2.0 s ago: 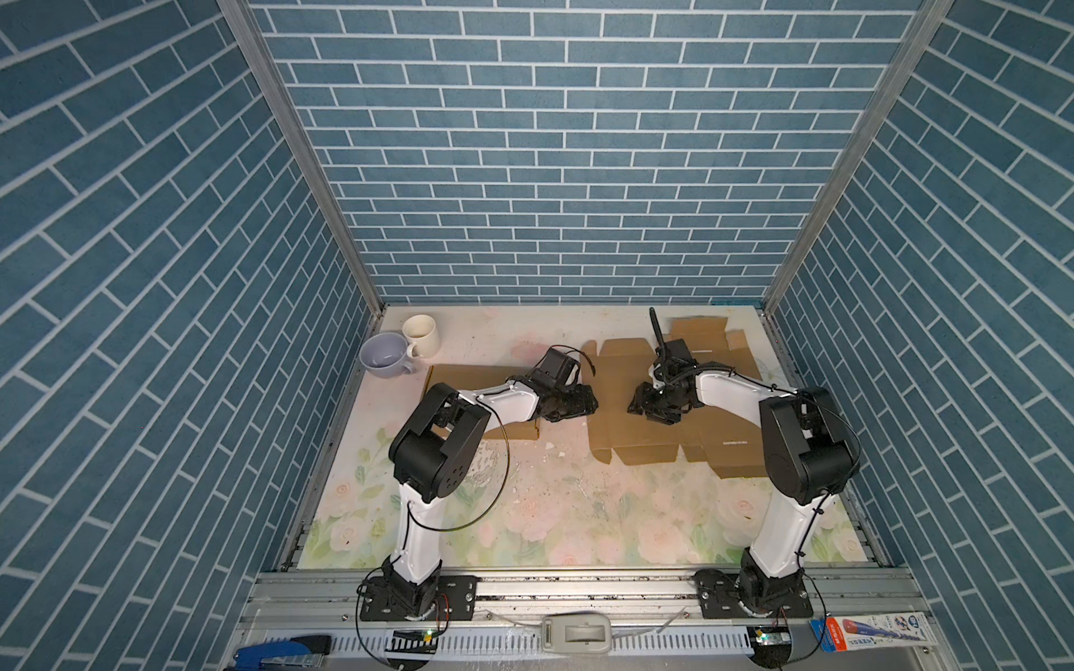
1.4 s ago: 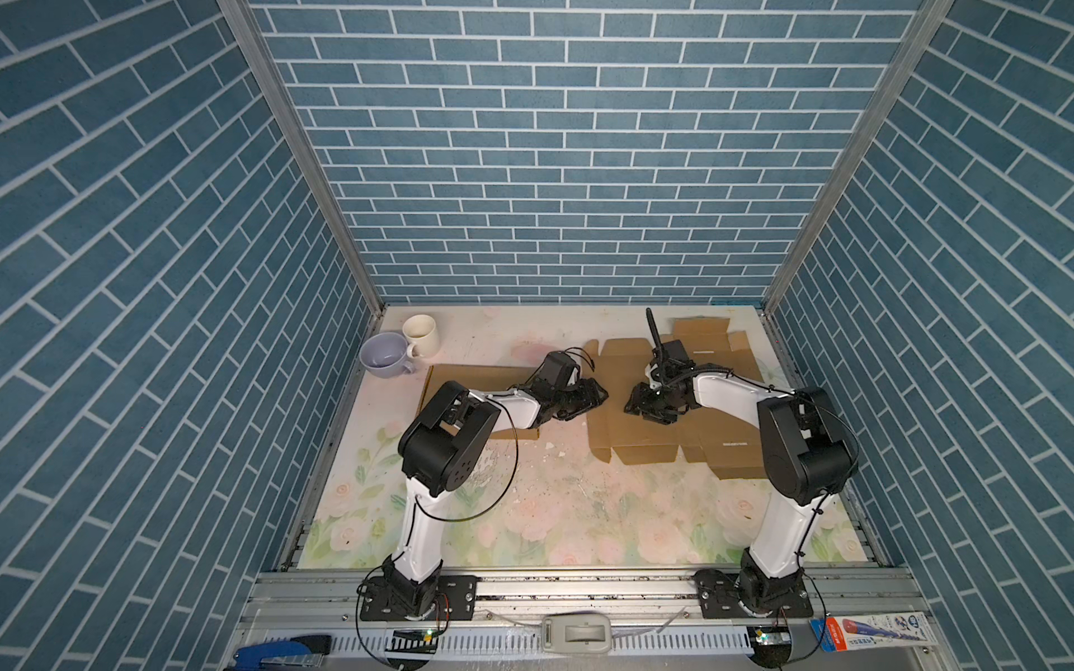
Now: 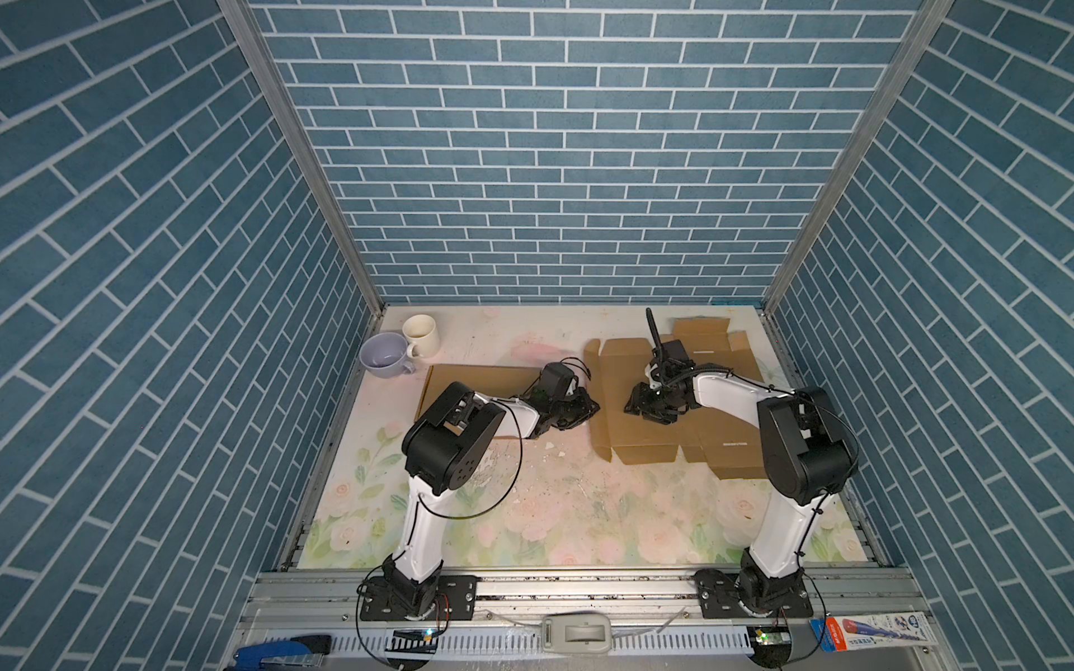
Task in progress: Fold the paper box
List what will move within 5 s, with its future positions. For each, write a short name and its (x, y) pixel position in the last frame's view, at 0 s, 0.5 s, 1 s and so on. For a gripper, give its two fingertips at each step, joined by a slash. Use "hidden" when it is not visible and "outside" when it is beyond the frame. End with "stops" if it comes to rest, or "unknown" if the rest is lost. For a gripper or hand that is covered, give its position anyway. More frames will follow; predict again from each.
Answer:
brown foldable cardboard box: (681, 399) (651, 403) (624, 408) (614, 418) (618, 418) (640, 405) (665, 398) (652, 415) (641, 418) stops
robot's left gripper: (595, 409)/(599, 407) (591, 394)/(591, 393) (531, 403)/(532, 403) (524, 410)/(525, 410) (526, 410)/(526, 410) (556, 420)/(560, 420) (553, 445)/(566, 444) (587, 423)/(600, 423) (539, 345)/(562, 344) (578, 335)/(601, 337) (578, 340)/(596, 341)
robot's right gripper: (625, 411)/(642, 417) (665, 383)/(684, 391) (703, 386)/(730, 400) (684, 405)/(701, 415) (687, 409)/(688, 410) (726, 375)/(727, 375) (709, 347)/(709, 347) (669, 344)/(669, 343) (654, 356)/(654, 355) (647, 349)/(647, 348) (643, 352)/(643, 352)

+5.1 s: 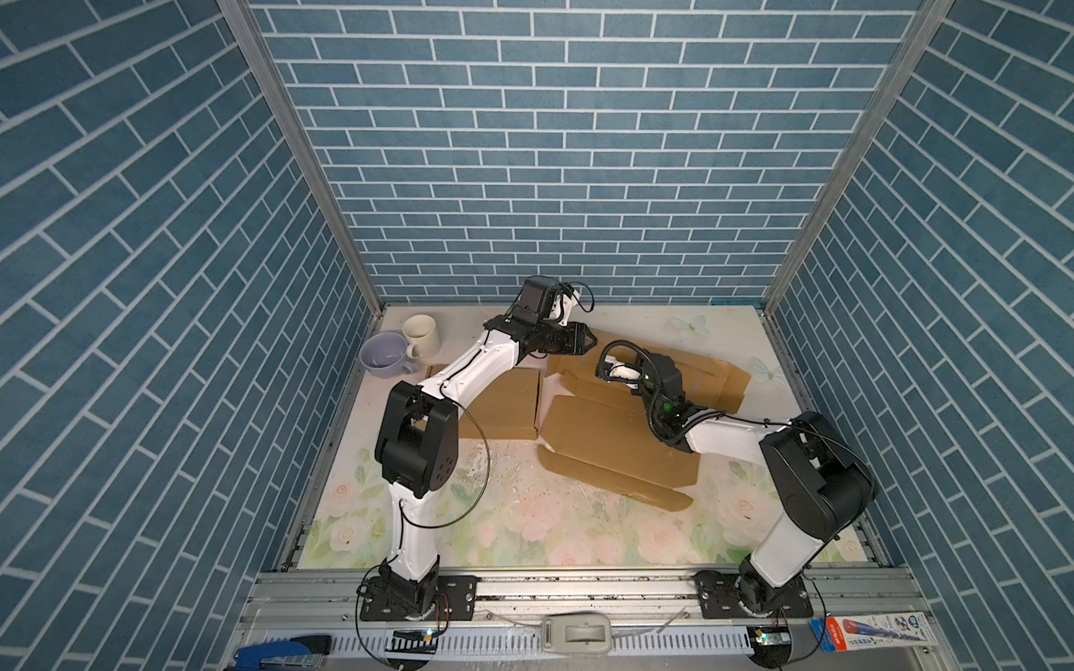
robot's left gripper: (578, 341)/(595, 341) (512, 305)/(531, 303) (545, 335)/(562, 336) (554, 352)/(570, 356) (559, 366)/(574, 372) (564, 364)/(576, 370) (567, 357)/(578, 363) (571, 349)/(583, 355) (574, 350)/(584, 355) (577, 346)/(585, 351) (574, 344)/(575, 345)

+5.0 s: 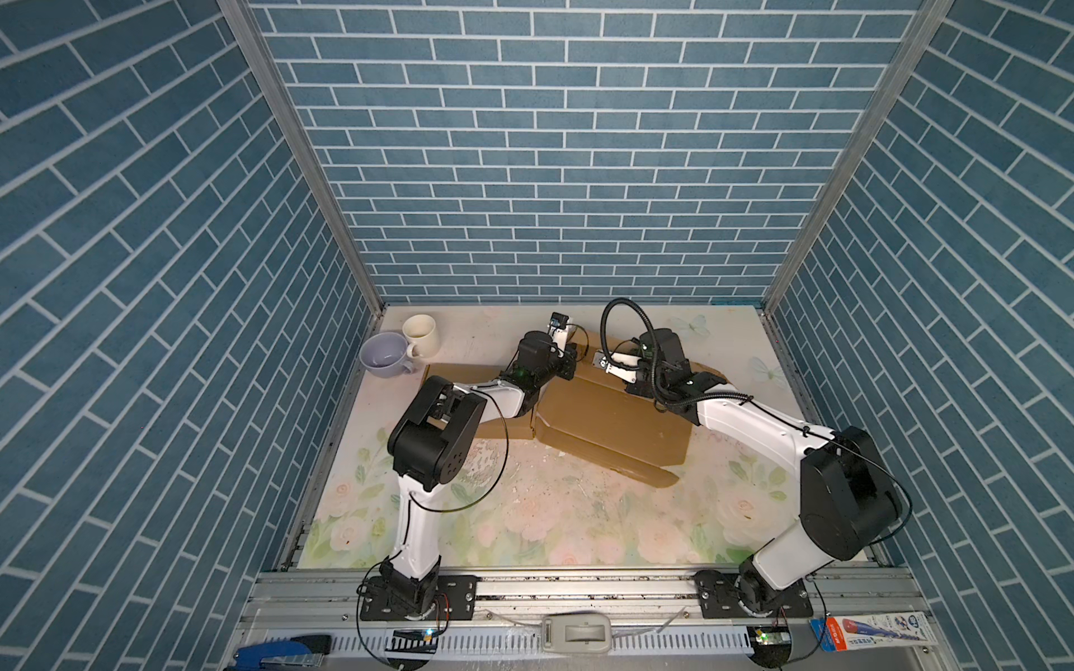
robot's left gripper: (574, 344)/(575, 345) (581, 357)/(583, 357) stops
robot's right gripper: (627, 366)/(631, 354) (645, 335)/(664, 323) (650, 338)/(658, 337) (637, 354)/(643, 354) (728, 356)/(757, 361) (713, 387)/(730, 388) (721, 388)/(746, 388) (730, 393)/(756, 385) (724, 395)/(725, 395) (705, 383)/(706, 383) (689, 379)/(706, 385)

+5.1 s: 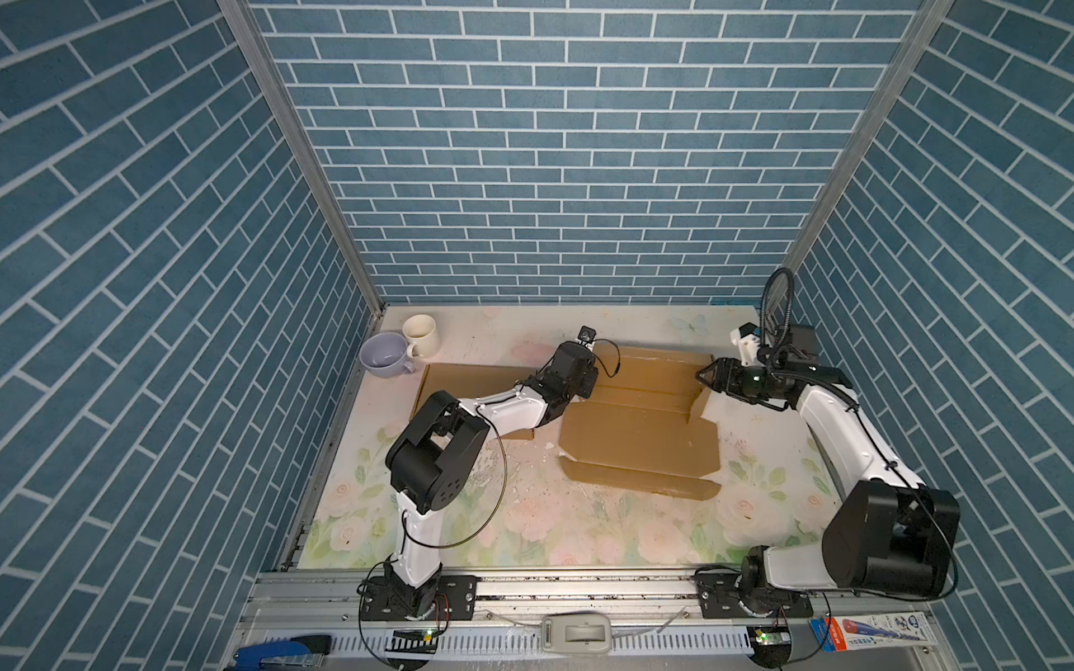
brown foldable cardboard box: (643, 418) (639, 428) (633, 429) (627, 429) (625, 428) (626, 429) (631, 419) (636, 408) (639, 402) (642, 409) (640, 439)
robot's left gripper: (582, 364)/(583, 365) (582, 364)/(583, 365) (582, 363)/(584, 364) (580, 363)/(582, 363) (578, 362)/(580, 363) (578, 362)/(580, 363) (580, 361)/(581, 362) (582, 352)/(584, 353) (583, 345)/(585, 345) (582, 350)/(584, 350) (567, 392)/(568, 392)
robot's right gripper: (698, 375)/(715, 382) (757, 372)/(775, 381) (723, 408)/(741, 412) (698, 408)/(717, 406) (692, 418)/(704, 417) (686, 407)/(704, 406) (692, 396)/(705, 396) (689, 379)/(700, 379) (695, 368)/(698, 368) (702, 372)/(703, 372) (701, 405)/(702, 405)

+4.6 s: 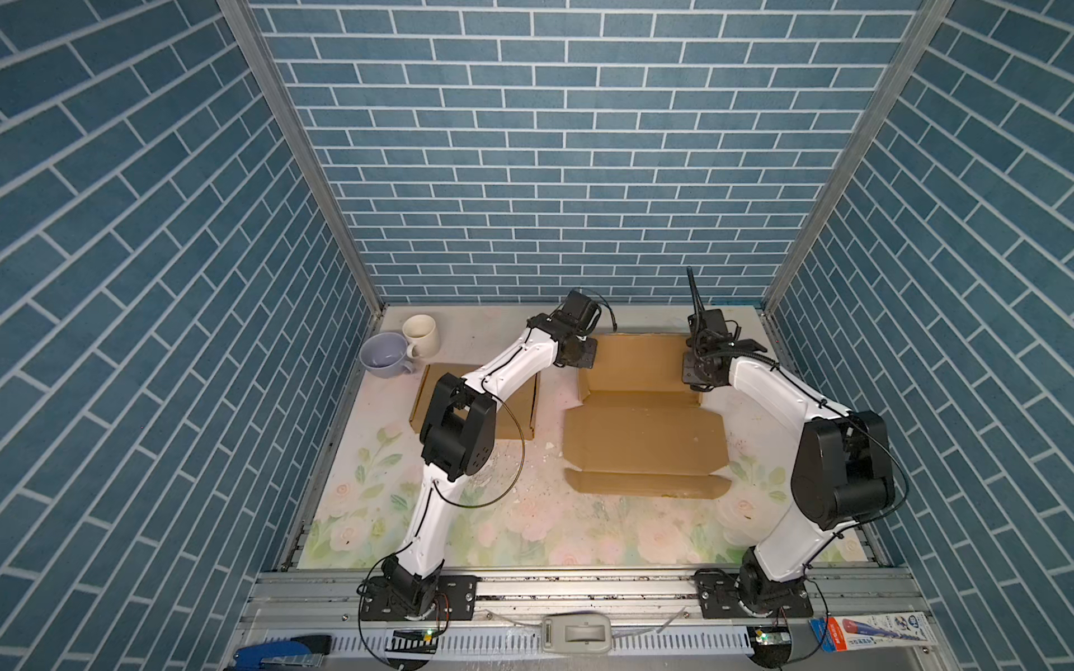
brown foldable cardboard box: (643, 411) (639, 446) (637, 427) (636, 419) (636, 419) (639, 421) (649, 408) (656, 392) stops
robot's left gripper: (579, 355)/(581, 356) (566, 404)/(567, 404) (558, 411)/(575, 416) (569, 380)/(590, 391) (586, 378)/(604, 392) (593, 387)/(602, 393) (591, 402)/(593, 403) (590, 410)/(593, 409) (589, 418)/(602, 414) (551, 356)/(575, 357) (556, 358)/(578, 366)
robot's right gripper: (703, 372)/(704, 372) (698, 412)/(698, 412) (691, 413)/(694, 412) (684, 409)/(699, 403) (674, 392)/(697, 385) (712, 349)/(738, 350) (741, 333)/(774, 340) (738, 347)/(772, 359) (715, 368)/(727, 371) (700, 358)/(700, 358) (684, 347)/(684, 346)

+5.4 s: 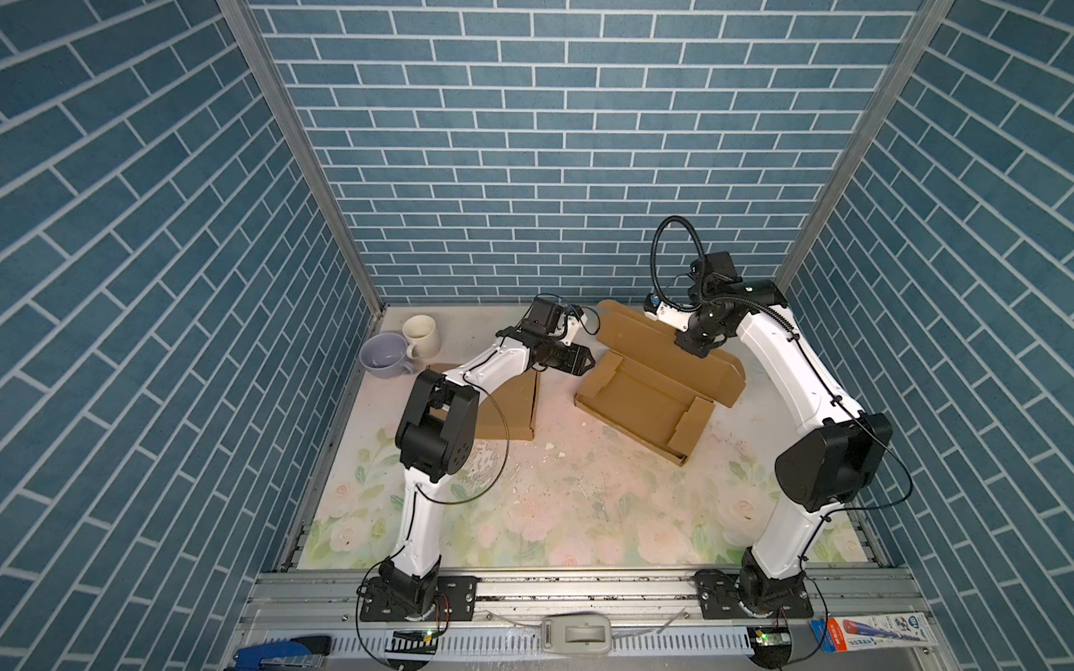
robot's left gripper: (574, 357)/(594, 363) (583, 376)/(597, 381) (581, 385)/(582, 385) (581, 395)/(582, 395) (581, 395)/(582, 396) (583, 407)/(584, 408) (584, 409)/(585, 410) (572, 413)/(587, 418) (571, 385)/(597, 394) (547, 316)/(570, 324) (566, 323)/(583, 331)
robot's right gripper: (680, 340)/(681, 337) (677, 338)/(683, 327) (726, 327)/(745, 323) (711, 408)/(739, 422) (693, 418)/(708, 425) (699, 432)/(700, 432) (698, 432)/(699, 432) (683, 418)/(705, 417) (697, 396)/(724, 400) (723, 345)/(750, 345) (710, 346)/(728, 342)

